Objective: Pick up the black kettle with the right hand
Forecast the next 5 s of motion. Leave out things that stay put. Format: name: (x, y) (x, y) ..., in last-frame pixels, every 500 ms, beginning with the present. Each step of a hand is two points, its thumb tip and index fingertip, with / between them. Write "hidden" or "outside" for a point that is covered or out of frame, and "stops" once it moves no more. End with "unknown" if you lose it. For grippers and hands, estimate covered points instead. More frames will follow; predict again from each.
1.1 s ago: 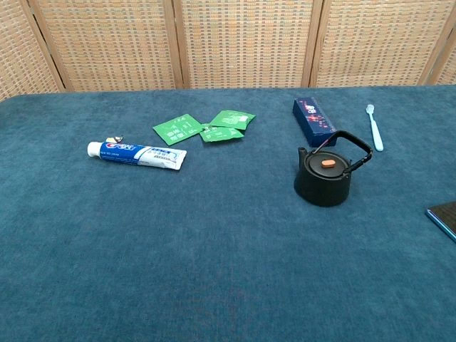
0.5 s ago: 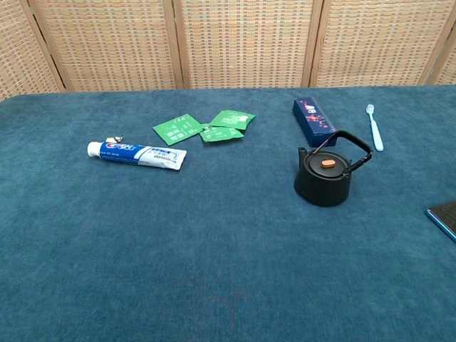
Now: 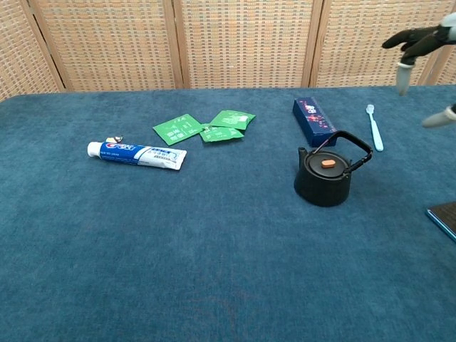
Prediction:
black kettle lid with orange knob: (328, 165) (328, 165) (328, 165) (328, 165) (328, 165) (320, 158) (300, 154) (280, 194) (279, 202) stops
five-fingered robot hand: (423, 124)/(402, 94) (342, 137)/(336, 129) (330, 154)/(326, 147) (326, 162)/(322, 156) (324, 166)/(321, 160) (316, 158)/(313, 153) (296, 155)/(294, 148) (279, 197)/(270, 182) (287, 206)/(254, 156) outside outside

